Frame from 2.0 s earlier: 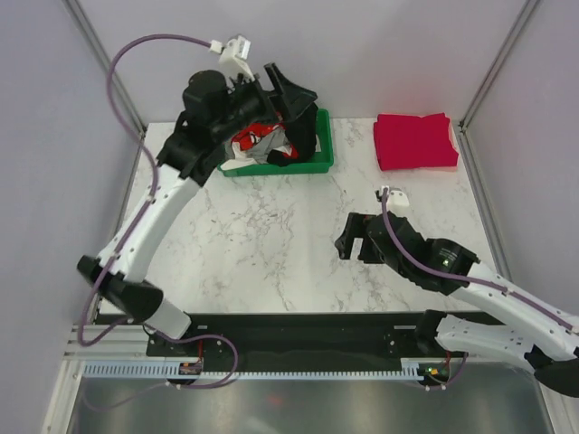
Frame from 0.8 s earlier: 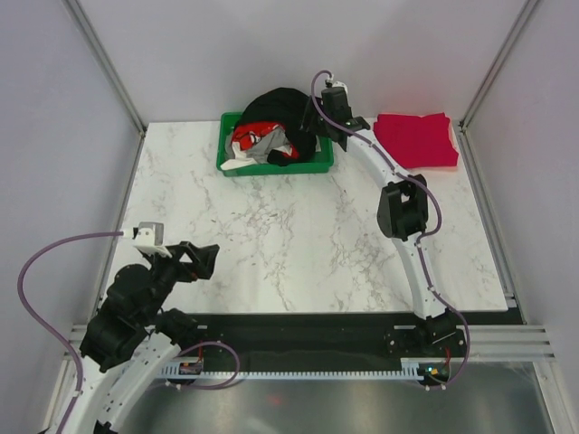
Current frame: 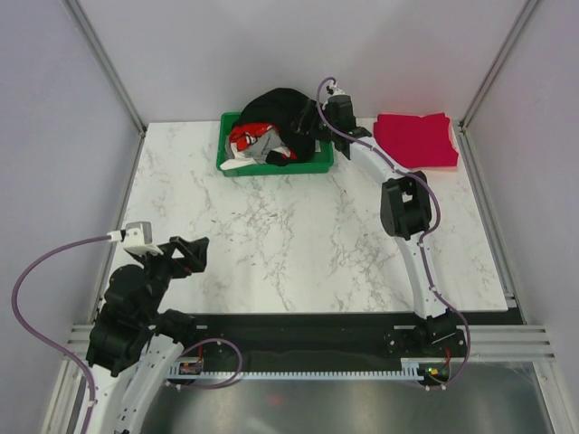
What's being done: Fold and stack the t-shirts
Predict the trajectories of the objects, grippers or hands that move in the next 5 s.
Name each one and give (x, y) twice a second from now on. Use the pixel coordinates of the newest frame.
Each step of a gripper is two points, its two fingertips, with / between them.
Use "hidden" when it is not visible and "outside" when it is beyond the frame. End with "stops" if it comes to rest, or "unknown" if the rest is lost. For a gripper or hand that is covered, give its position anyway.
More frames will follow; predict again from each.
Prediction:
black t-shirt: (283, 118) (284, 118) (287, 118) (292, 116) (288, 121) (288, 121) (288, 121) (289, 119) (308, 105) (409, 207) (402, 280)
red t-shirt: (279, 139) (279, 139) (279, 139) (279, 136) (280, 141) (280, 141) (280, 141) (281, 141) (290, 145) (297, 153) (302, 166)
grey t-shirt: (262, 146) (262, 146) (263, 146) (265, 144) (269, 150) (269, 150) (269, 150) (268, 150) (264, 151) (241, 145) (241, 145)
robot's left gripper: (176, 241)/(205, 237) (171, 241)/(200, 236) (169, 241)/(199, 236) (167, 242)/(196, 235) (167, 241)/(196, 235) (166, 241)/(196, 234) (166, 241)/(195, 234) (166, 241)/(195, 234) (165, 241)/(195, 234) (175, 235)/(205, 227) (234, 179)/(263, 179)
robot's right gripper: (291, 127)/(309, 132) (299, 128)/(301, 129) (301, 125)/(304, 125) (279, 90)/(304, 89) (330, 135)/(352, 139) (319, 150)/(333, 153) (324, 154)/(330, 155) (328, 155)/(328, 155) (340, 31)/(340, 31) (476, 75)/(476, 75) (404, 197)/(404, 197)

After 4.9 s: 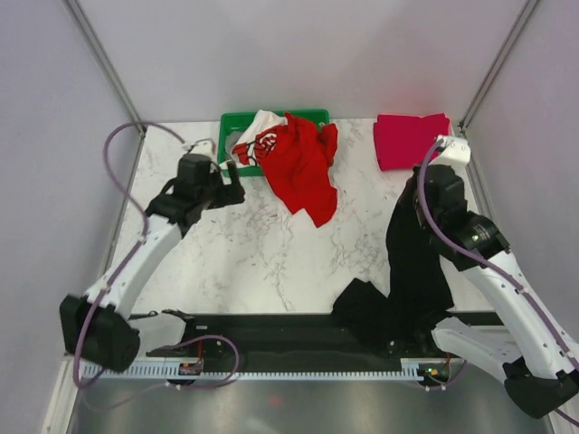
black t-shirt: (403, 278) (399, 284) (398, 285) (398, 285) (398, 285) (398, 285) (380, 259) (333, 227) (339, 252) stops
green plastic bin: (275, 143) (275, 143) (276, 141) (207, 158) (157, 168) (147, 164) stops
red t-shirt: (302, 166) (301, 166) (300, 166) (252, 159) (191, 147) (181, 139) stops
white t-shirt with red print: (256, 139) (255, 140) (254, 140) (198, 159) (150, 172) (144, 167) stops
grey t-shirt: (241, 145) (241, 145) (241, 145) (180, 173) (146, 193) (140, 191) stops
robot's left gripper: (213, 195)/(243, 190) (210, 144)/(237, 144) (215, 158)/(225, 157) (184, 195)/(185, 193) (157, 219)/(157, 216) (154, 206)/(153, 179) (147, 218)/(152, 190) (161, 217)/(178, 194) (211, 246)/(234, 233) stops
robot's right gripper: (410, 179)/(410, 179) (401, 212)/(401, 212) (390, 219)/(390, 219) (393, 222)/(393, 222) (397, 230)/(397, 230) (394, 227)/(394, 227) (340, 114)/(340, 114) (430, 169)/(466, 186) (372, 213)/(400, 222) (298, 270)/(316, 266) (298, 258)/(310, 255)

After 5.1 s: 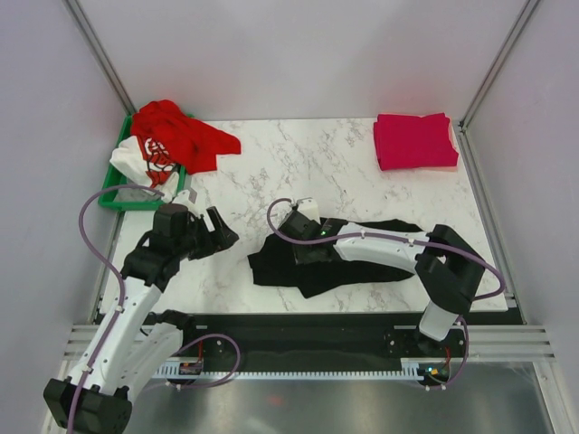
black t-shirt: (339, 252) (339, 252) (337, 252) (353, 235) (345, 241) (341, 243) (341, 243) (341, 243) (341, 243) (340, 243) (342, 238)
robot's left gripper: (213, 244)/(236, 236) (214, 244)/(237, 237) (215, 244)/(237, 237) (237, 267)/(260, 260) (255, 260)/(266, 256) (259, 266)/(267, 263) (262, 276)/(268, 275) (255, 270)/(268, 265) (263, 266)/(271, 264) (265, 270)/(265, 269) (255, 207)/(255, 207)
robot's right gripper: (301, 256)/(313, 253) (308, 257)/(316, 255) (321, 244)/(321, 244) (473, 179)/(473, 179) (452, 210)/(452, 210) (449, 210)/(449, 210) (448, 210)/(448, 210) (447, 210)/(447, 210) (446, 210)/(446, 210) (445, 210)/(445, 210) (454, 176)/(454, 176)

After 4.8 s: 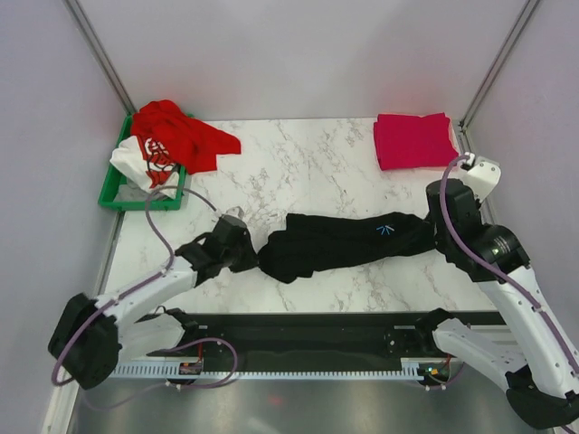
black t-shirt: (339, 243) (348, 227) (353, 224) (313, 238) (288, 252) (289, 255) (294, 232) (298, 212) (299, 207) stops
robot's left gripper: (260, 261)/(260, 261) (205, 148)/(205, 148) (130, 142)/(130, 142) (177, 87)/(177, 87) (194, 174)/(218, 168) (204, 210)/(226, 203) (218, 225)/(236, 217) (232, 187)/(249, 179) (214, 182)/(235, 172) (185, 259)/(197, 245) (179, 275)/(184, 263)
robot's right gripper: (444, 204)/(444, 204) (544, 145)/(544, 145) outside (459, 54)/(459, 54) (360, 147)/(389, 143) (344, 206)/(372, 211) (333, 197)/(359, 203) (343, 159)/(367, 165) (337, 153)/(365, 158) (368, 262)/(396, 274) (373, 267)/(399, 283)

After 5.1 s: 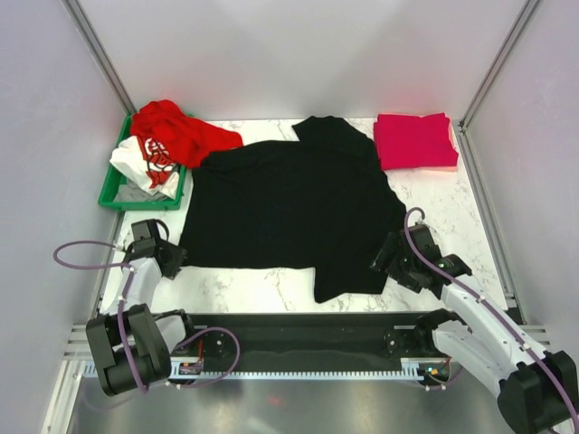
black t-shirt: (299, 207) (300, 207) (301, 208) (305, 210) (302, 190) (300, 187) (300, 187) (300, 187) (300, 187) (303, 183) (320, 171)
robot's left gripper: (178, 268)/(184, 257) (182, 255)/(182, 254) (183, 253)/(183, 253) (177, 242)/(177, 242) (175, 213)/(175, 213) (184, 206)/(184, 206) (177, 206)/(188, 194) (191, 246)/(200, 235) (192, 240)/(200, 229) (200, 225)/(200, 225) (185, 197)/(185, 197)
robot's right gripper: (371, 266)/(397, 281) (365, 273)/(384, 284) (378, 288)/(378, 288) (391, 265)/(391, 265) (382, 213)/(382, 213) (379, 180)/(379, 180) (385, 176)/(407, 190) (394, 226)/(412, 238) (399, 213)/(411, 223) (403, 215)/(403, 215) (442, 196)/(442, 196)

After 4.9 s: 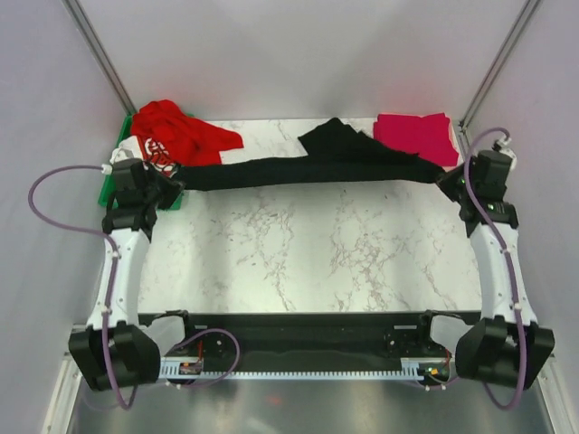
black t-shirt: (320, 163) (317, 223) (313, 233) stops
robot's left gripper: (183, 185)/(183, 185) (199, 261)/(199, 261) (193, 275)/(202, 248) (169, 231)/(190, 211) (182, 234)/(206, 222) (186, 233)/(208, 223) (188, 230)/(209, 219) (196, 183)/(213, 173) (199, 188)/(214, 179) (208, 186)/(211, 184) (213, 188)/(213, 188)
robot's right gripper: (439, 180)/(439, 180) (436, 257)/(436, 257) (426, 257)/(440, 285) (383, 150)/(409, 164) (342, 133)/(364, 137) (337, 141)/(357, 143) (345, 143)/(345, 143) (342, 131)/(342, 131) (343, 154)/(343, 154) (343, 158)/(343, 158) (350, 163)/(350, 163)

